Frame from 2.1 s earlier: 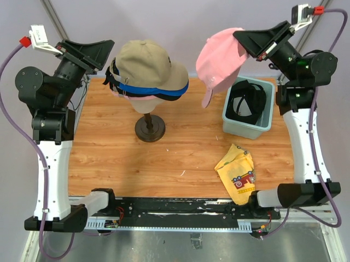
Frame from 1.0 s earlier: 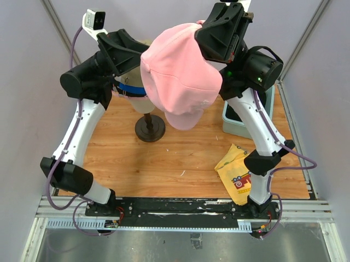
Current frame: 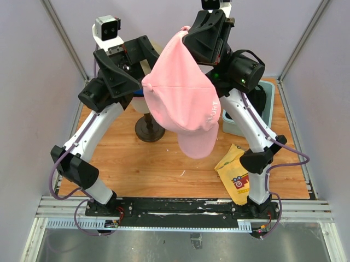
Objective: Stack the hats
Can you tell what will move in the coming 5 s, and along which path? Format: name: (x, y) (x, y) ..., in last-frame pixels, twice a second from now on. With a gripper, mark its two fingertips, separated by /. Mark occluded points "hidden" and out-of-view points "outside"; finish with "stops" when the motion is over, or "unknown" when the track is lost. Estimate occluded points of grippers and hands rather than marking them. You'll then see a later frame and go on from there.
pink baseball cap with white logo: (183, 94) (187, 89) (191, 84) (188, 70) (166, 34) (155, 31) (155, 30) (156, 30) (156, 30) (155, 25) (154, 20)
robot's left gripper: (172, 69)/(141, 82) (163, 75)/(145, 84) (157, 75)/(157, 75) (151, 53)/(151, 53) (131, 21)/(131, 21) (134, 16)/(134, 16) (135, 15)/(135, 15) (134, 14)/(134, 14) (134, 17)/(134, 17) (115, 19)/(114, 18) (70, 32)/(64, 26)
robot's right gripper: (182, 37)/(181, 37) (173, 37)/(172, 37) (175, 35)/(173, 35) (217, 23)/(202, 26) (223, 39)/(211, 42) (217, 53)/(208, 54) (196, 64)/(189, 64) (182, 60)/(177, 61) (172, 52)/(170, 52) (167, 45)/(167, 45) (176, 33)/(176, 34)

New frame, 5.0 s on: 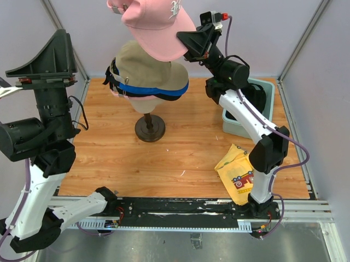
pink baseball cap with white logo: (154, 20) (150, 22) (150, 26) (150, 29) (144, 32) (141, 37) (142, 38) (148, 40) (148, 47) (151, 48) (151, 49)
robot's left gripper: (71, 32)/(65, 27) (96, 39)/(107, 32) (107, 34)/(113, 26) (105, 35)/(100, 25) (112, 27)/(98, 16) (102, 25)/(91, 20) (96, 26)/(95, 25) (96, 28)/(95, 28) (100, 34)/(100, 34) (106, 34)/(106, 34) (107, 42)/(107, 42)
robot's right gripper: (176, 33)/(176, 34) (173, 35)/(172, 35) (174, 44)/(173, 44) (181, 47)/(180, 47) (175, 54)/(174, 54) (169, 60)/(168, 61) (169, 62)/(168, 62) (179, 51)/(178, 52) (179, 45)/(178, 46) (183, 39)/(182, 40) (179, 39)/(177, 40)

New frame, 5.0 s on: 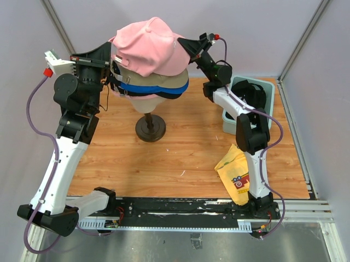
pink baseball cap with white logo: (151, 49) (150, 52) (151, 55) (150, 57) (150, 60) (149, 63) (147, 61) (149, 64) (150, 66) stops
robot's left gripper: (107, 43)/(107, 42) (106, 54)/(106, 54) (108, 62)/(108, 62) (108, 66)/(108, 66) (110, 68)/(110, 68) (111, 64)/(111, 64) (109, 65)/(109, 65) (112, 63)/(112, 63) stops
robot's right gripper: (178, 39)/(177, 40) (178, 39)/(175, 42) (175, 44)/(172, 47) (174, 47)/(172, 50) (173, 52)/(173, 54) (177, 60)/(176, 61) (174, 55)/(174, 57) (176, 65)/(176, 67) (178, 68)/(178, 70) (180, 69)/(180, 73) (191, 74)/(192, 79)

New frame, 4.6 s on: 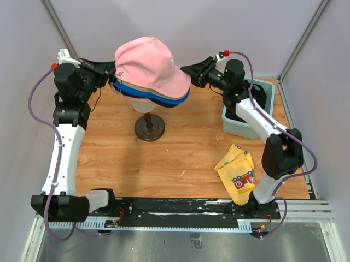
robot's right gripper: (181, 70)/(182, 74) (192, 75)/(192, 80) (198, 68)/(198, 73) (190, 73)/(190, 79) (188, 75)/(189, 80) stops

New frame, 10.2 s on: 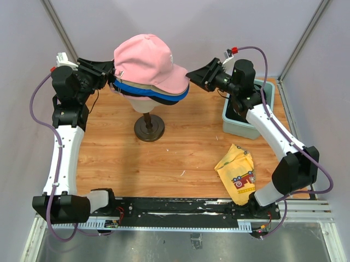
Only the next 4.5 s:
pink baseball cap with white logo: (150, 65) (148, 64) (147, 60) (145, 56) (143, 53) (141, 49) (139, 45) (138, 43) stops
robot's left gripper: (112, 67)/(113, 62) (112, 67)/(113, 62) (112, 68)/(113, 63) (112, 67)/(113, 63) (112, 68)/(113, 63) (111, 67)/(112, 63) (98, 60)/(99, 57) (96, 59)/(98, 54) (103, 65)/(106, 58) (107, 63)/(110, 56)
robot's right gripper: (186, 75)/(190, 79) (184, 74)/(187, 78) (185, 72)/(185, 77) (186, 69)/(185, 72) (178, 74)/(176, 78) (176, 67)/(176, 67) (173, 55)/(172, 56) (171, 51)/(170, 51) stops

